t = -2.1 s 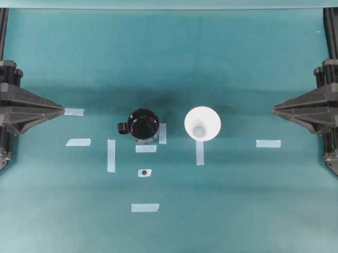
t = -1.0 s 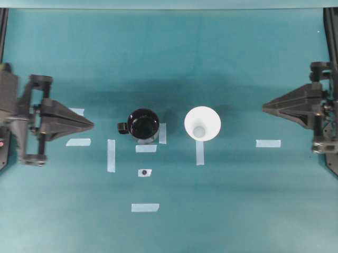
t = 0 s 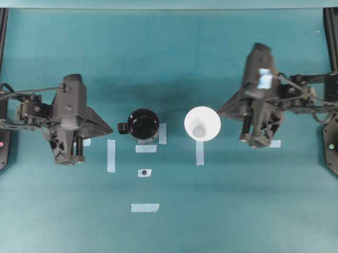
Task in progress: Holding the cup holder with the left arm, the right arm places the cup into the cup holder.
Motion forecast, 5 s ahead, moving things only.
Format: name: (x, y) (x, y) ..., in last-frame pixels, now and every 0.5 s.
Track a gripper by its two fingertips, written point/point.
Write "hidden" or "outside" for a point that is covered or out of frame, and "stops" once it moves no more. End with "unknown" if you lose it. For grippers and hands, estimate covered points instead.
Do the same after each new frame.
robot's left gripper: (113, 130)/(114, 131) (114, 126)/(114, 127) (113, 128)/(113, 129) (115, 127)/(115, 128) (115, 126)/(115, 127) (115, 108)/(116, 142) (122, 111)/(124, 144) (129, 110)/(131, 142) stops
robot's right gripper: (219, 113)/(219, 112) (215, 115)/(215, 114) (211, 111)/(211, 109) (204, 127)/(212, 95) (204, 128)/(211, 97) (203, 124)/(210, 93) (201, 121)/(209, 91) stops

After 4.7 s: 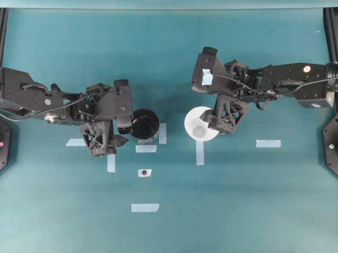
black cup holder with handle: (143, 125) (143, 125) (143, 125) (144, 125) (145, 126) (148, 128) (151, 128) (160, 125) (168, 121) (174, 121) (180, 120)
white paper cup: (202, 124) (202, 124) (204, 122) (206, 119) (203, 122) (206, 122) (210, 117) (212, 110) (218, 101) (225, 100) (230, 98)
robot's left gripper: (128, 111)/(131, 142) (127, 111)/(130, 142) (127, 112)/(130, 142) (128, 123)/(129, 130) (129, 125)/(130, 132) (130, 124)/(131, 131) (136, 121)/(136, 129) (146, 117)/(146, 125) (152, 113)/(153, 121) (157, 110)/(157, 118) (162, 112)/(162, 121)
robot's right gripper: (201, 120)/(209, 91) (202, 121)/(210, 91) (200, 120)/(208, 91) (205, 110)/(206, 105) (203, 111)/(204, 108) (205, 110)/(205, 109) (210, 104)/(210, 103) (212, 96)/(213, 95) (217, 85)/(218, 84) (225, 83)/(225, 82) (230, 81)/(231, 80)

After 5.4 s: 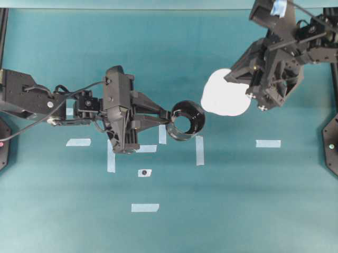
black cup holder with handle: (185, 121) (187, 121) (189, 121) (190, 122) (189, 123) (189, 123) (190, 128) (187, 135) (184, 131) stops
white paper cup: (226, 92) (216, 101) (206, 108) (202, 114) (198, 117) (198, 117) (200, 123) (198, 130) (194, 126) (191, 121) (187, 122)
robot's left gripper: (167, 112)/(167, 120) (169, 113)/(170, 121) (172, 112)/(172, 120) (173, 113)/(173, 122) (174, 112)/(175, 121) (174, 112)/(175, 121) (175, 114)/(176, 123) (177, 124)/(177, 132) (171, 119)/(171, 127) stops
robot's right gripper: (228, 76)/(228, 74) (222, 76)/(222, 75) (204, 92)/(205, 91) (202, 98)/(202, 97) (199, 102)/(199, 101) (198, 105)/(200, 98) (193, 116)/(204, 87) (199, 109)/(211, 80) (204, 117)/(216, 89) stops

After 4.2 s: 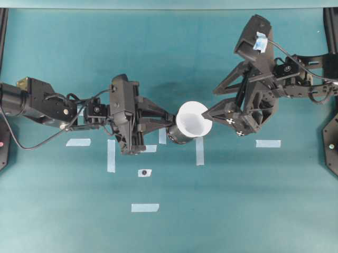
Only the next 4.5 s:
black cup holder with handle: (184, 127) (183, 129) (182, 130) (182, 133) stops
white paper cup: (193, 121) (189, 122) (186, 123) (186, 127) stops
robot's left gripper: (171, 115)/(171, 123) (170, 116)/(171, 124) (167, 120)/(168, 128) (168, 121)/(170, 139) (164, 118)/(168, 146) (163, 117)/(167, 146) (159, 117)/(162, 147) (155, 118)/(158, 148) stops
robot's right gripper: (203, 117)/(215, 90) (201, 118)/(214, 91) (201, 118)/(213, 91) (201, 118)/(213, 91) (200, 120)/(213, 92) (202, 126)/(214, 98) (205, 132)/(215, 102) (208, 135)/(216, 103) stops

